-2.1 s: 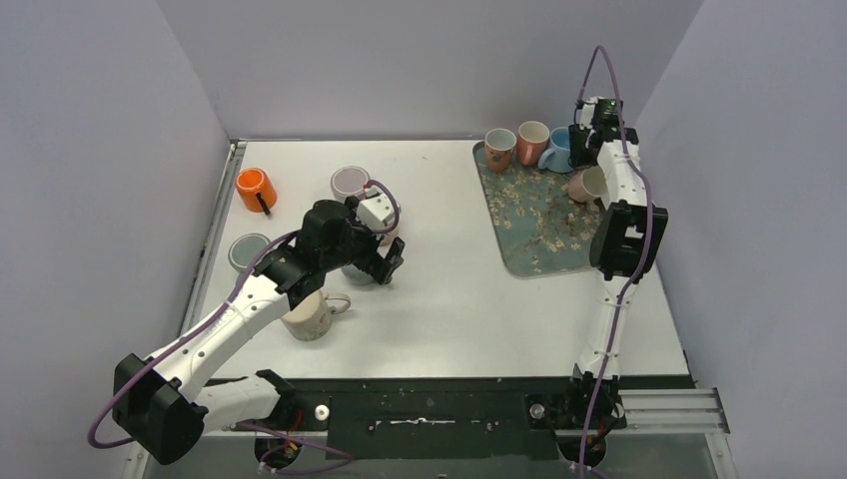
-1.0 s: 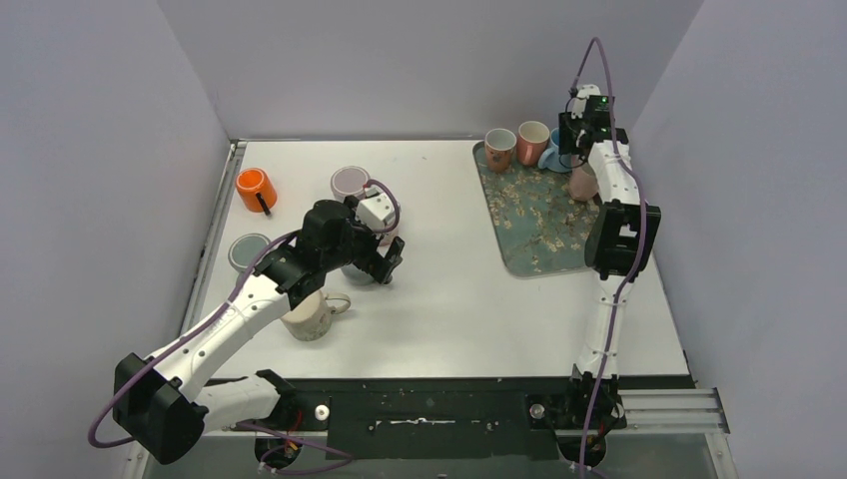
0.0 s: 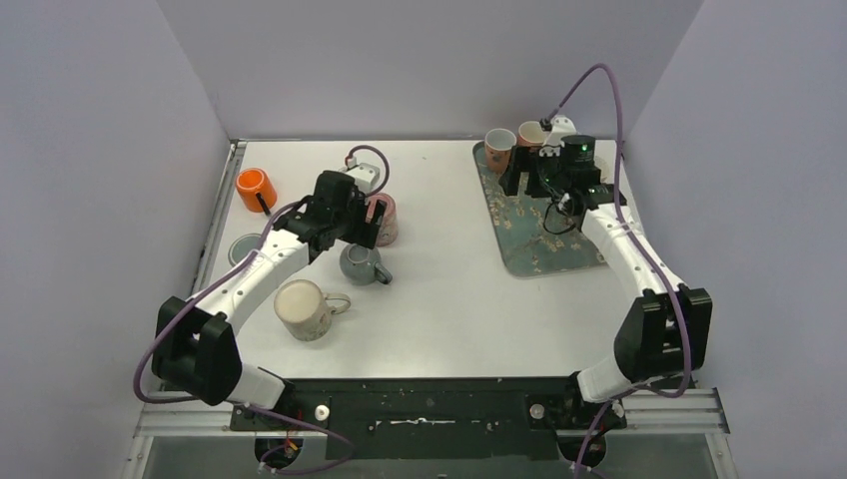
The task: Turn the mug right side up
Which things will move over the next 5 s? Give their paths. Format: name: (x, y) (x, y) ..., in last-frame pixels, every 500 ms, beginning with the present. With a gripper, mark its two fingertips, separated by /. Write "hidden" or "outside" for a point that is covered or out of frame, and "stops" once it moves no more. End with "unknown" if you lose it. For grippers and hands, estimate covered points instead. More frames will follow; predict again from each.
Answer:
pink patterned mug: (383, 220) (383, 220) (383, 220) (384, 217) (388, 217) (400, 213) (408, 207) (397, 214) (383, 230) stops
left gripper: (371, 243)/(383, 204) (370, 240)/(383, 205) (371, 238)/(383, 208) (371, 236)/(379, 209) (372, 232)/(376, 209) (385, 220)/(387, 208) (390, 208)/(395, 199) (390, 201)/(396, 191) (390, 203)/(397, 191) (374, 204)/(369, 179) (356, 205)/(336, 165)
right gripper: (504, 192)/(516, 148) (515, 197)/(511, 164) (517, 200)/(508, 172) (515, 201)/(501, 174) (507, 209)/(486, 185) (452, 213)/(504, 189) (443, 230)/(439, 214) (431, 237)/(431, 220) (449, 239)/(445, 222) (434, 247)/(437, 230) (414, 255)/(426, 238)

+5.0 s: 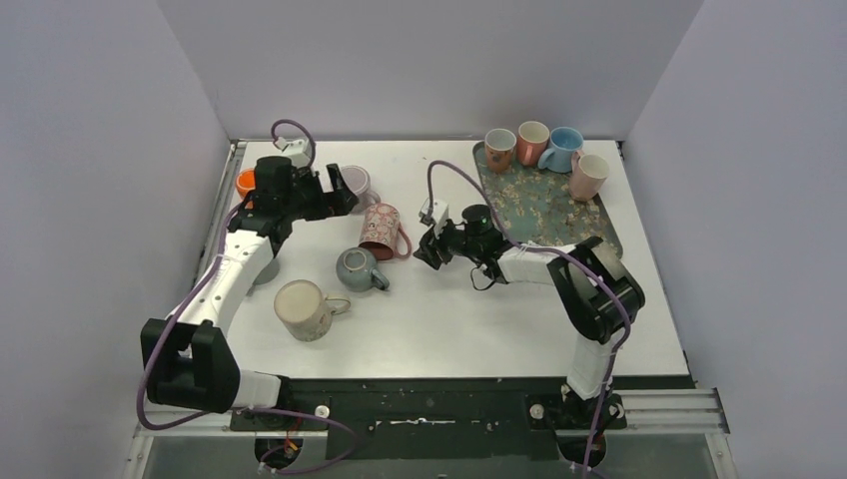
pink patterned mug: (381, 232) (380, 231) (379, 230) (381, 229) (387, 226) (411, 211) (435, 200) (432, 233) (429, 251) stops
left gripper: (356, 205)/(336, 165) (353, 221)/(331, 182) (349, 232)/(330, 193) (349, 232)/(329, 193) (349, 232)/(328, 193) (349, 232)/(328, 194) (349, 232)/(327, 195) (349, 232)/(327, 195) (364, 228)/(339, 191) (398, 221)/(369, 183) (378, 204)/(343, 169)
right gripper: (414, 255)/(426, 238) (405, 261)/(409, 242) (395, 261)/(396, 243) (396, 259)/(398, 243) (399, 254)/(403, 242) (418, 227)/(421, 218) (442, 200)/(439, 192) (445, 218)/(436, 203) (441, 241)/(431, 218) (436, 266)/(429, 240) (421, 293)/(409, 264)

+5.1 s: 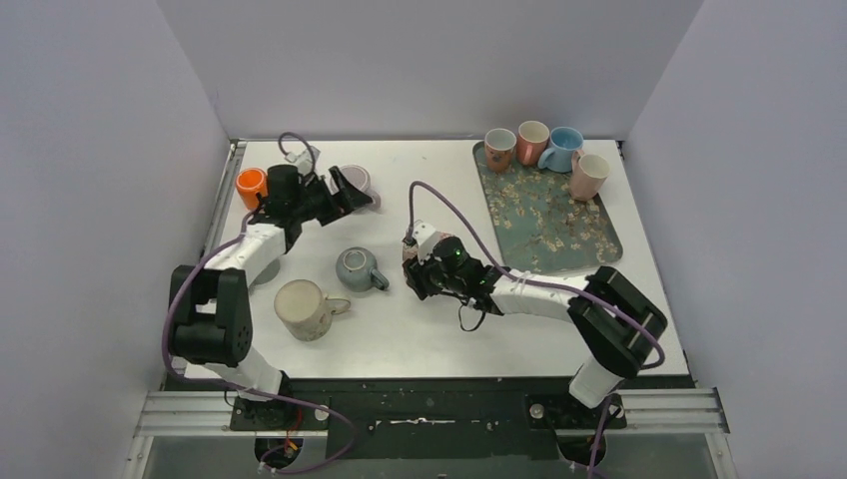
pink patterned mug: (429, 251) (430, 251) (430, 249) (419, 246) (431, 245) (431, 240) (431, 237) (437, 235) (441, 232) (455, 224) (506, 194)
left gripper: (371, 201)/(335, 167) (355, 211)/(321, 178) (374, 216)/(342, 181) (412, 222)/(385, 183) (415, 224)/(396, 184) (404, 225)/(387, 186) (366, 220)/(345, 183) (357, 234)/(335, 197) (362, 252)/(343, 215) stops
right gripper: (418, 296)/(405, 267) (409, 291)/(397, 266) (409, 285)/(399, 270) (409, 273)/(403, 265) (427, 274)/(421, 267) (423, 269)/(415, 256) (419, 269)/(415, 250) (430, 271)/(428, 250) (438, 261)/(434, 241) (459, 249)/(455, 225) (506, 217)/(507, 192)

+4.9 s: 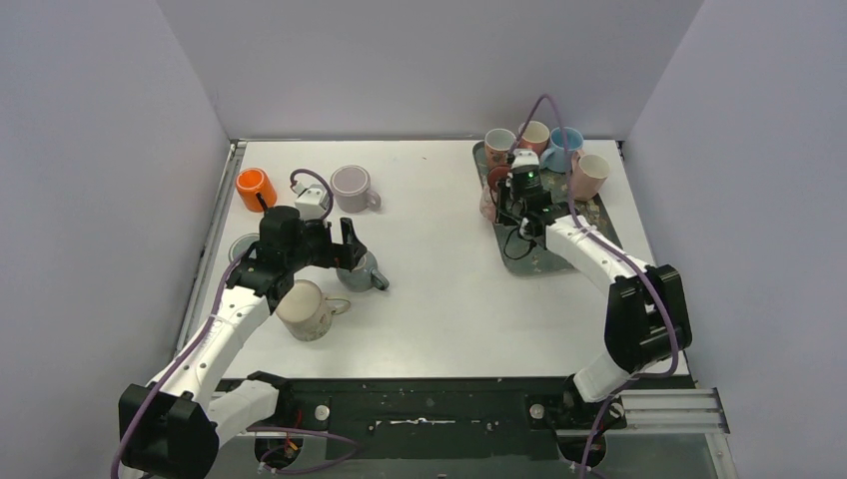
pink patterned mug: (500, 196) (544, 181) (543, 181) (545, 174) stops
left gripper: (364, 253)/(347, 218) (364, 254)/(347, 220) (364, 258)/(348, 222) (364, 259)/(349, 223) (362, 259)/(347, 223) (358, 257)/(343, 220) (358, 260)/(348, 216) (384, 265)/(375, 220) (390, 273)/(383, 246) (376, 269)/(379, 255) (373, 270)/(380, 260)
right gripper: (500, 218)/(500, 193) (549, 208)/(550, 183) (549, 205)/(552, 180) (557, 194)/(557, 163) (564, 185)/(563, 148) (556, 185)/(559, 146) (528, 206)/(527, 178) (531, 209)/(527, 185) (528, 209)/(523, 184) (519, 213)/(507, 190) (517, 214)/(502, 192)

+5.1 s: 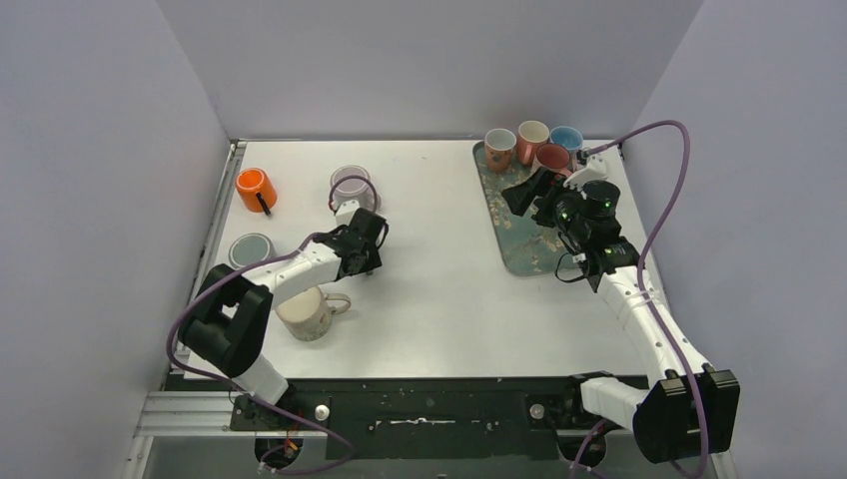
round dark grey-green mug: hidden hidden (382, 236) (407, 216) (421, 208) (425, 205) stops
left gripper: (372, 270)/(380, 262) (375, 270)/(383, 263) (387, 266)/(392, 258) (408, 247)/(412, 239) (420, 243)/(423, 236) stops
right gripper: (516, 214)/(502, 192) (508, 222)/(492, 199) (489, 237)/(469, 217) (458, 250)/(440, 237) (446, 251)/(435, 243) (438, 251)/(430, 243) (431, 246)/(425, 238) (428, 245)/(424, 237) (431, 250)/(427, 242) (423, 256)/(420, 248) (420, 256)/(417, 248)

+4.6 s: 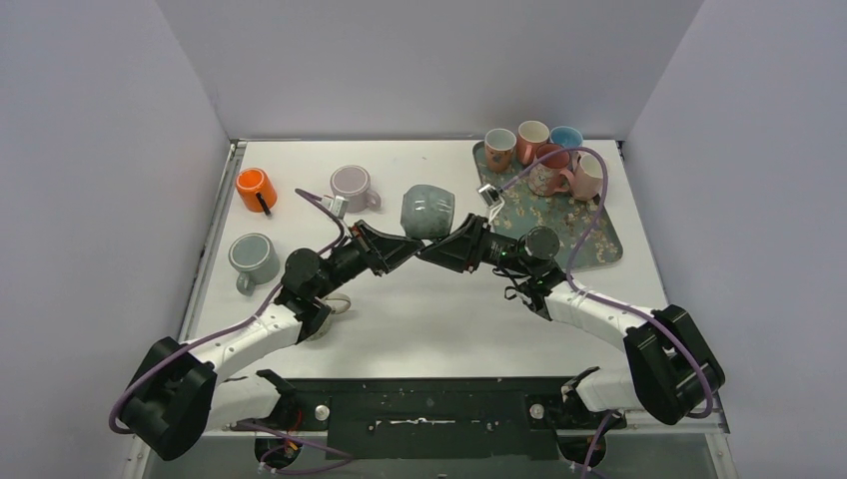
round dark grey-green mug: (427, 213) (431, 209) (455, 202) (490, 199) (511, 200) (507, 185) (505, 179) stops
left gripper: (420, 247)/(422, 241) (421, 246)/(422, 238) (425, 248)/(410, 233) (422, 249)/(394, 222) (402, 264)/(394, 235) (394, 269)/(391, 239) (389, 270)/(389, 239) (373, 268)/(372, 231) (343, 271)/(345, 225) (294, 292)/(323, 242) (260, 307)/(306, 255)
right gripper: (420, 258)/(417, 250) (424, 253)/(421, 246) (450, 241)/(446, 234) (484, 231)/(480, 220) (507, 228)/(505, 211) (499, 213)/(497, 194) (496, 202)/(494, 181) (488, 191)/(492, 161) (461, 199)/(477, 165) (396, 260)/(420, 250) (346, 302)/(372, 305)

